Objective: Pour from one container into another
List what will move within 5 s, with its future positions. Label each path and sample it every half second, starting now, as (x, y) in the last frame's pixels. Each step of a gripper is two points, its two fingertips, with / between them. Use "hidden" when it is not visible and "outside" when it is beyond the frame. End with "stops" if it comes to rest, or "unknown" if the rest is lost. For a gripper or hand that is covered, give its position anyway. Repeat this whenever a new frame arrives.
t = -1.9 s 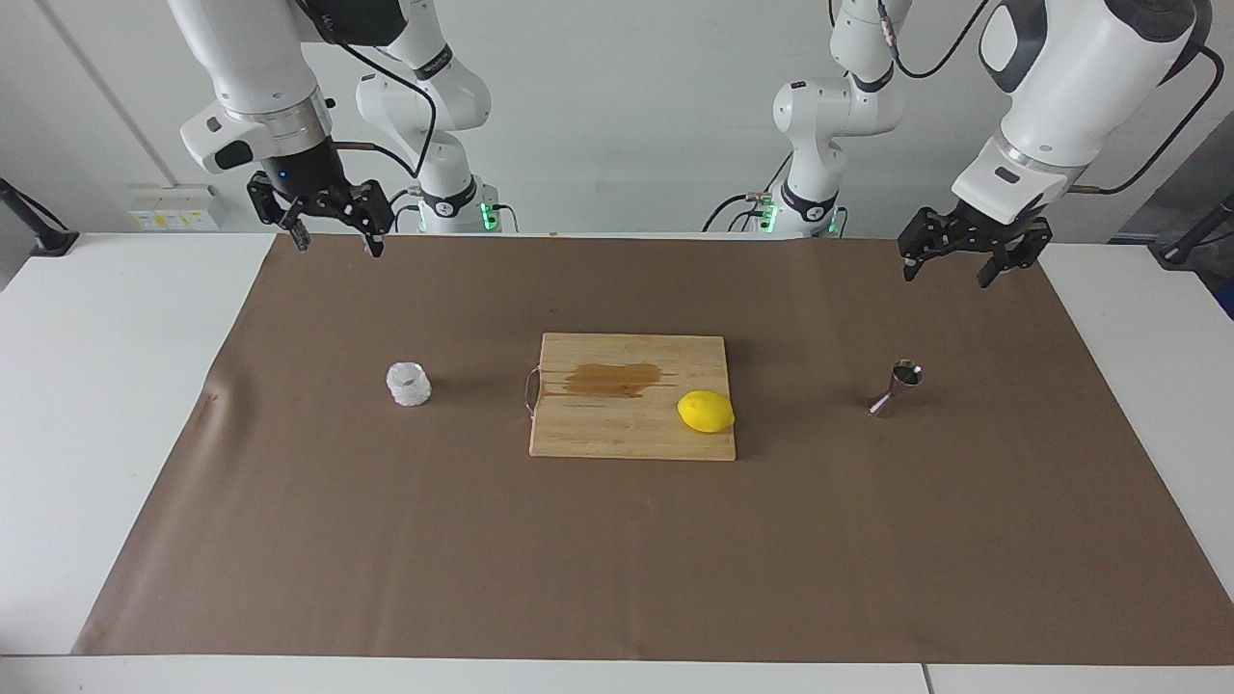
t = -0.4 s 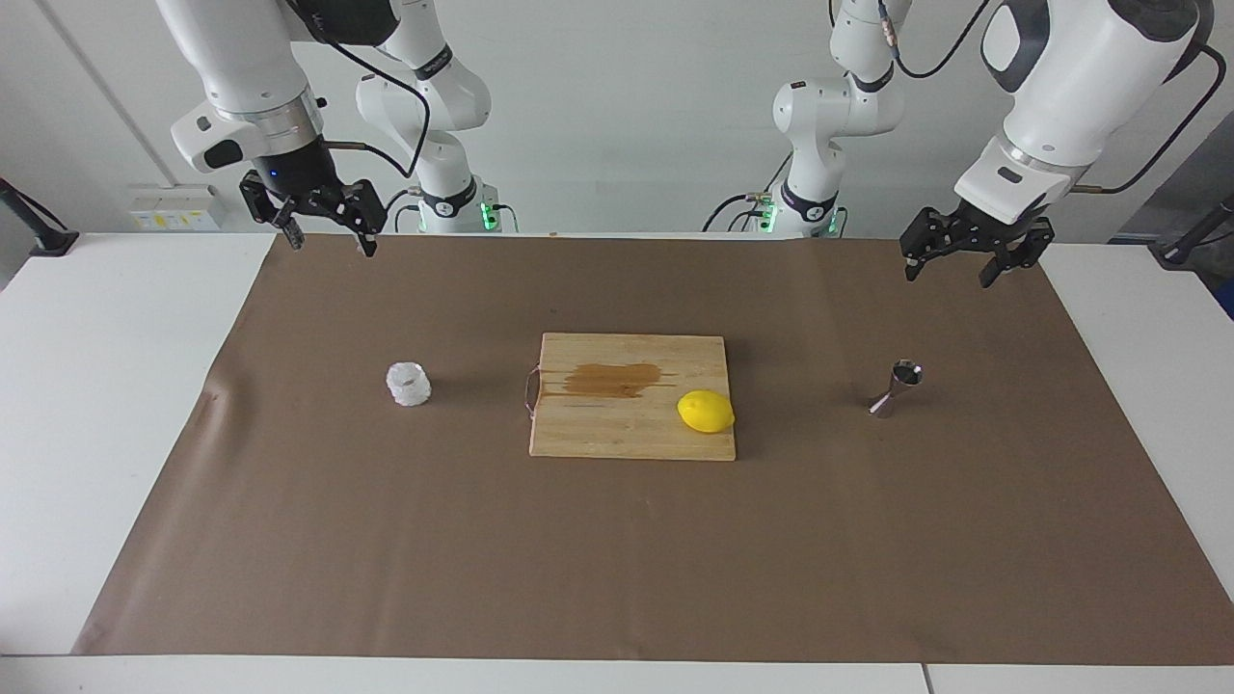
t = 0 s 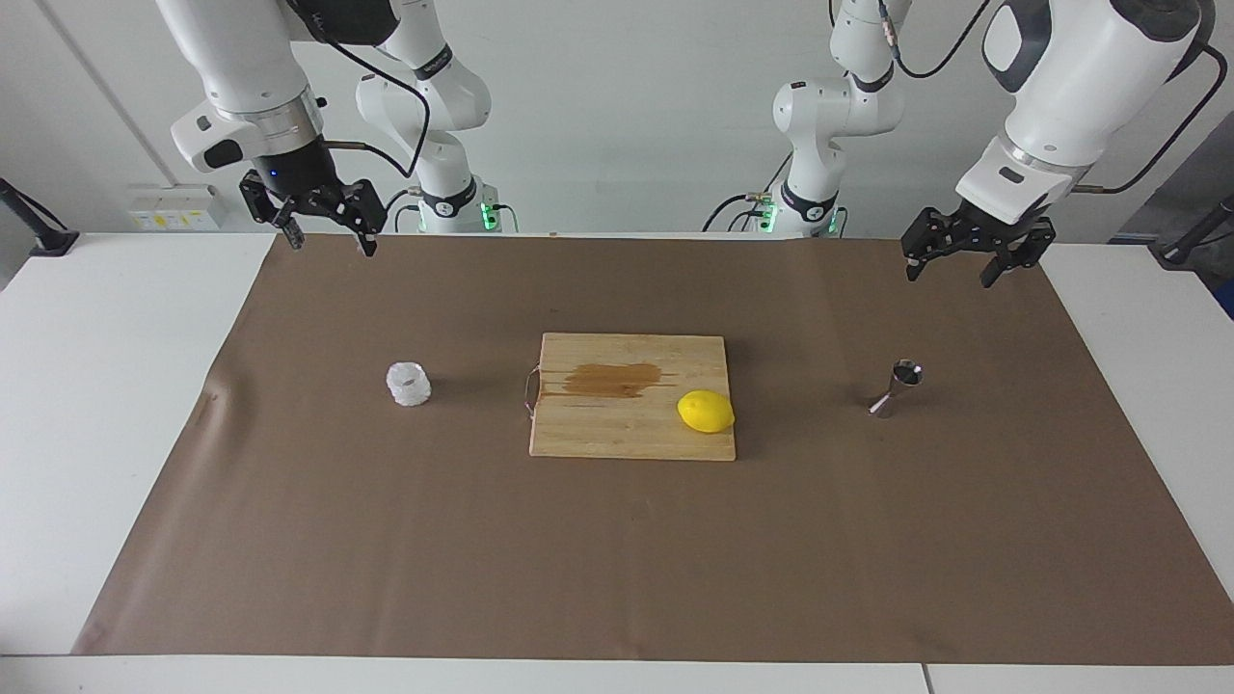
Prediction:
robot's left gripper: (916, 274)/(984, 280) (929, 275)/(996, 279) (937, 274)/(998, 277) (947, 291)/(993, 281) (1007, 329)/(1018, 307) (1009, 367)/(999, 335) (995, 385)/(971, 347) (964, 390)/(943, 351) (952, 401)/(931, 361) (941, 419)/(915, 378) (933, 415)/(905, 373)

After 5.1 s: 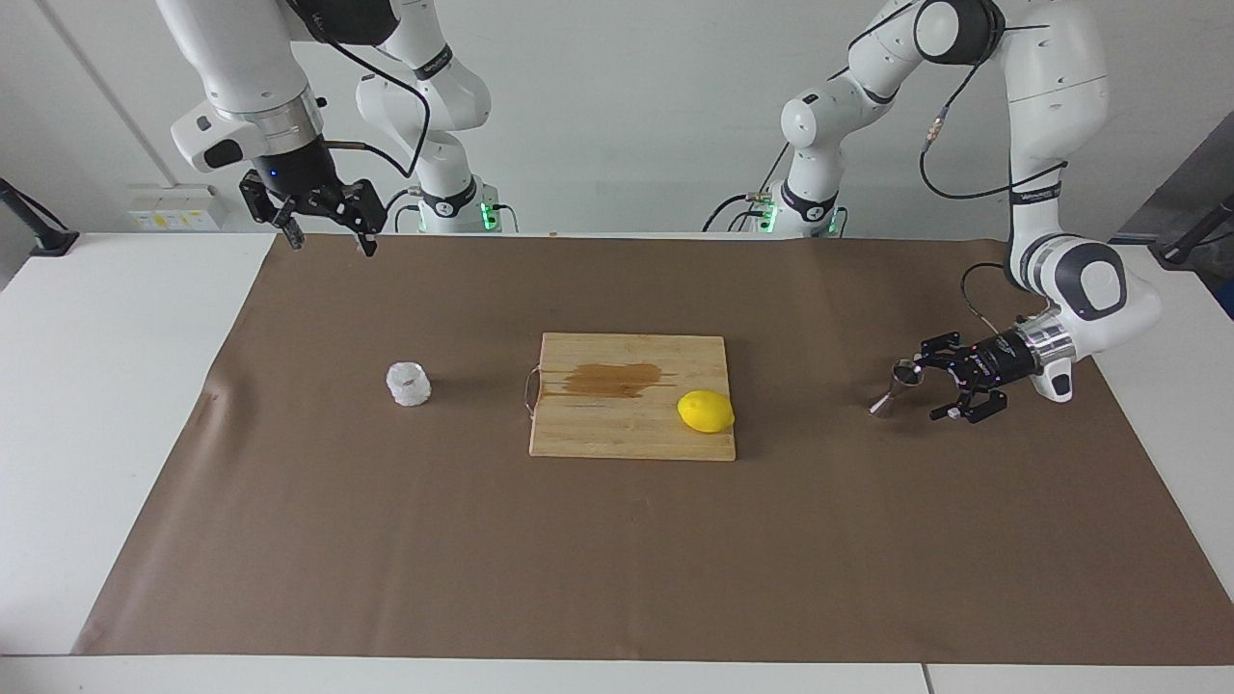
robot's left gripper: (927, 413)/(900, 372) (919, 410)/(891, 369) (915, 408)/(886, 367) (915, 407)/(887, 369) (911, 406)/(886, 371) stops

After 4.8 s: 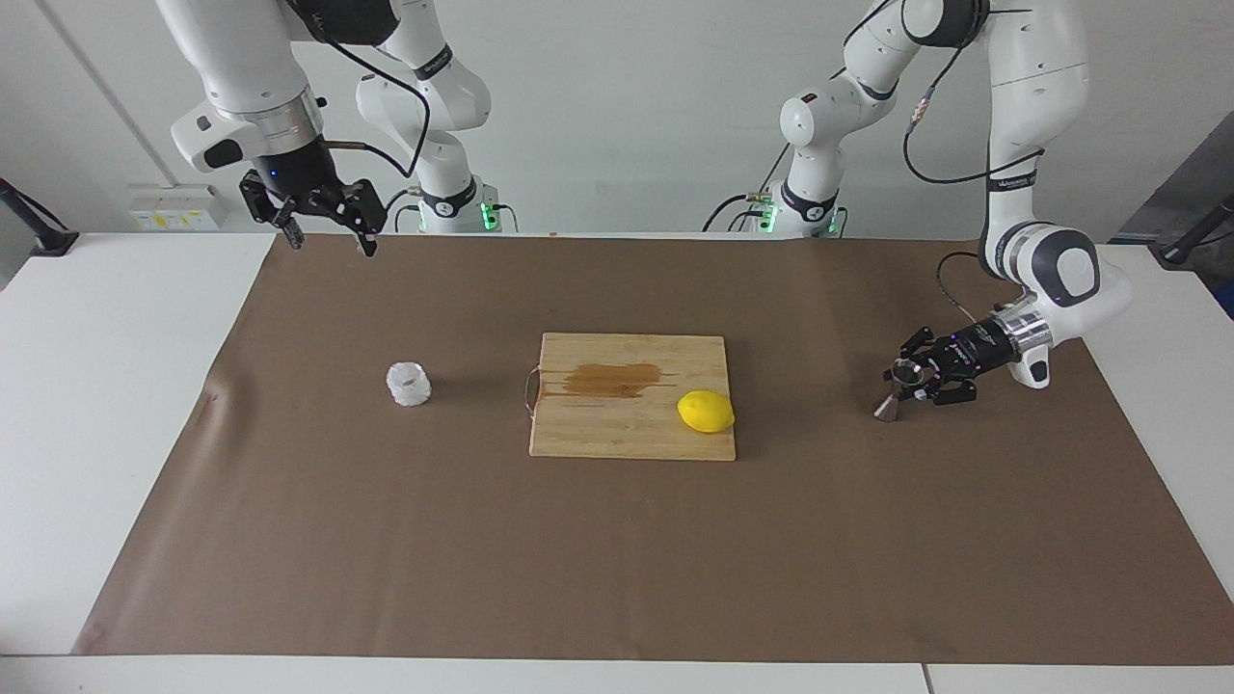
metal jigger: (897, 391) (897, 390) (882, 378) (862, 366) (804, 360) (705, 364) (645, 359) (625, 363) (612, 366) stops
robot's left gripper: (902, 399)/(889, 381) (906, 400)/(893, 382) (901, 386)/(888, 367) (859, 377)/(849, 356) (790, 375)/(779, 352) (681, 375)/(668, 353) (637, 376)/(625, 355) (616, 381)/(605, 362) stops

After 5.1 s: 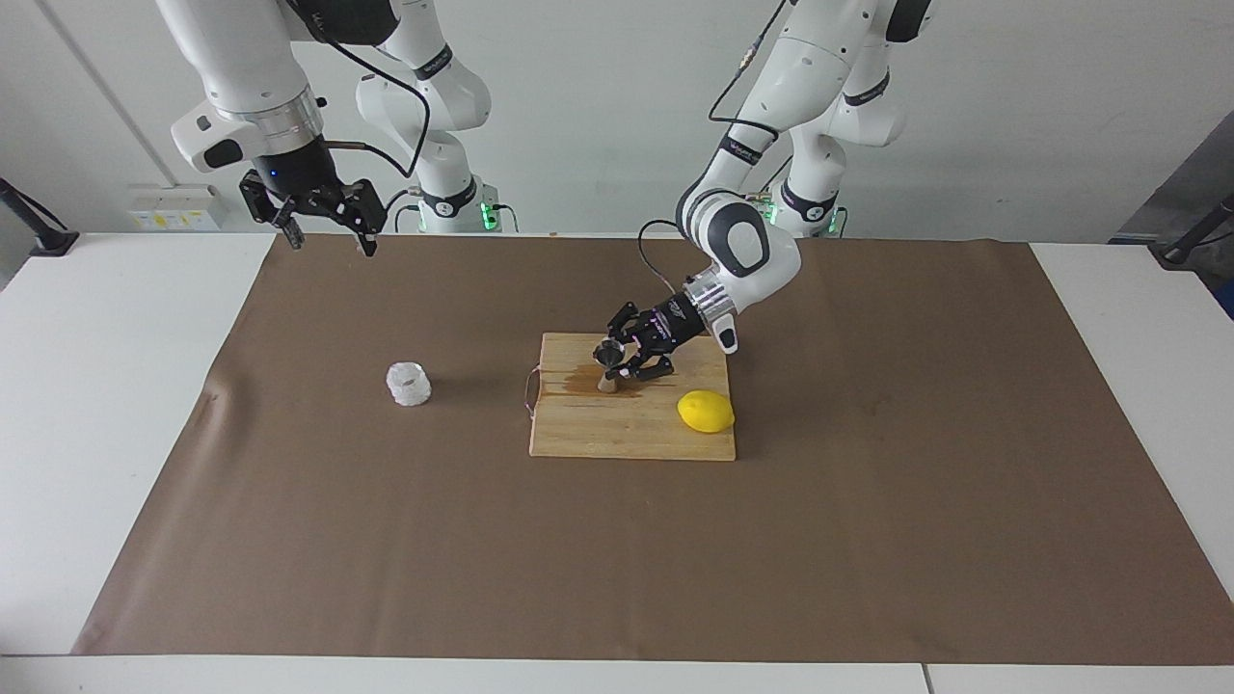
robot's left gripper: (607, 381)/(596, 361) (623, 391)/(598, 349) (624, 391)/(599, 350) (620, 387)/(601, 348) (625, 386)/(608, 346) (638, 383)/(625, 340) (681, 364)/(678, 316) (744, 343)/(751, 296) (795, 343)/(809, 296) (838, 336)/(873, 299) (862, 325)/(918, 315)
robot's right gripper: (302, 244)/(369, 251) (302, 244)/(369, 251) (302, 244)/(369, 251) (302, 244)/(369, 251) (301, 239)/(370, 244) (302, 245)/(373, 241) (312, 267)/(379, 252) (325, 282)/(383, 253) (333, 312)/(378, 274) (346, 344)/(381, 302) (360, 376)/(385, 332)

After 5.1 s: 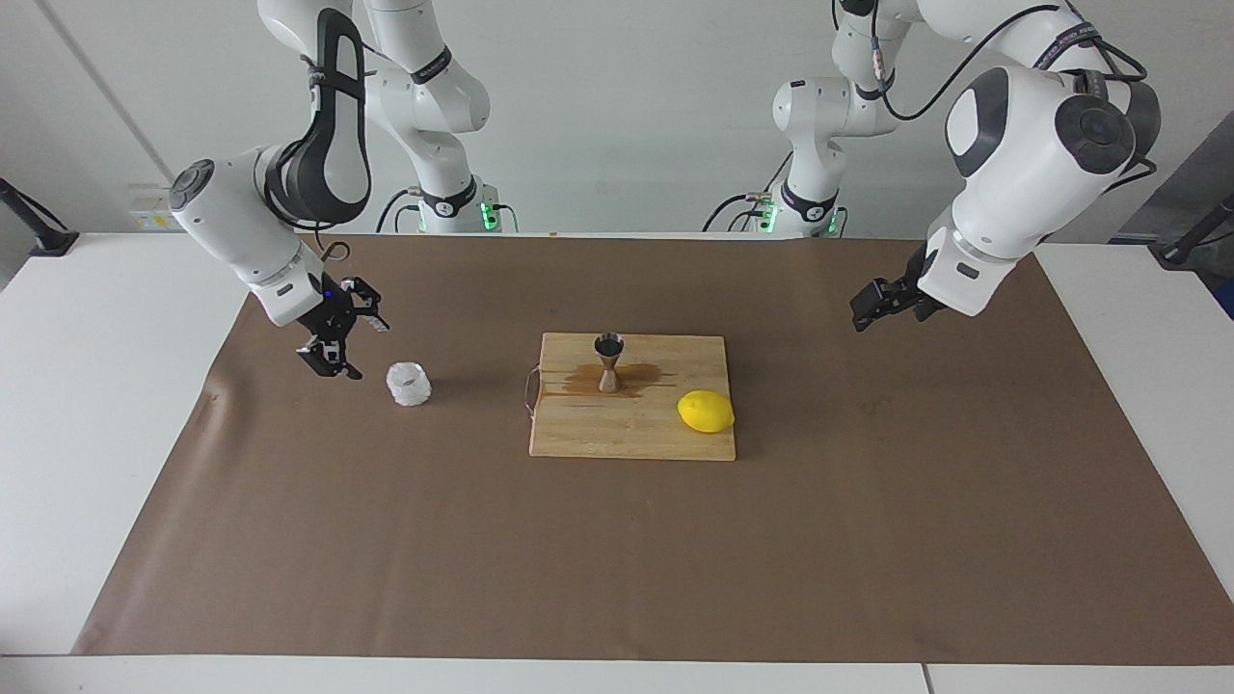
small white cup: (409, 384) (409, 384) (409, 384) (410, 383) (411, 382) (415, 382) (418, 382) (430, 379) (475, 361) (503, 348) (540, 335)
robot's left gripper: (874, 322)/(934, 318) (899, 295)/(965, 297) (931, 291)/(996, 290) (948, 291)/(1015, 294) (959, 264)/(1027, 267) (954, 267)/(1021, 268) (953, 271)/(1021, 273) stops
robot's right gripper: (367, 380)/(389, 336) (378, 389)/(395, 346) (387, 396)/(404, 353) (397, 402)/(415, 359) (400, 402)/(416, 364) (410, 397)/(419, 375) (418, 398)/(427, 376) (437, 388)/(445, 366) (470, 379)/(478, 356) (493, 365)/(501, 342) (534, 347)/(542, 324)

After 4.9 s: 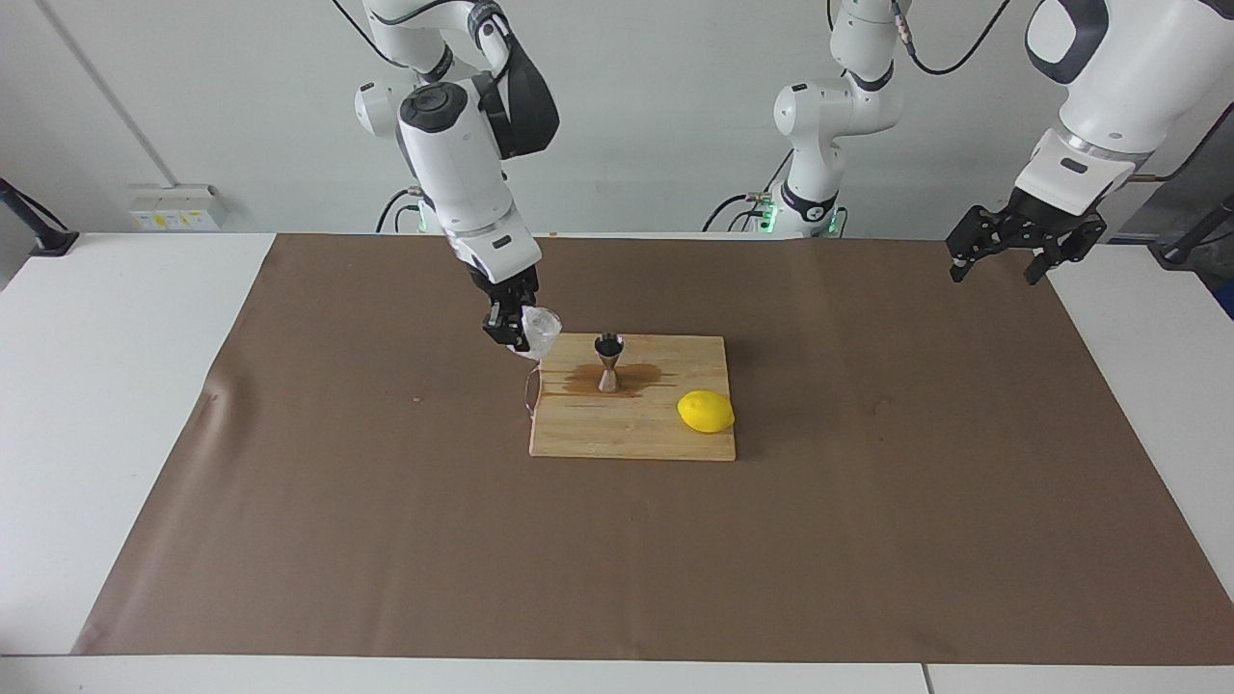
small white cup: (536, 334) (557, 339) (572, 344) (573, 345) (576, 347) (577, 351) (577, 349) stops
robot's right gripper: (525, 348)/(534, 325) (550, 353)/(556, 331) (558, 359)/(562, 338) (568, 358)/(570, 338) (570, 357)/(569, 338) (569, 362)/(566, 344) (570, 359)/(568, 342) (568, 353)/(567, 338) (570, 351)/(568, 337) (572, 350)/(570, 337) (582, 348)/(578, 337)

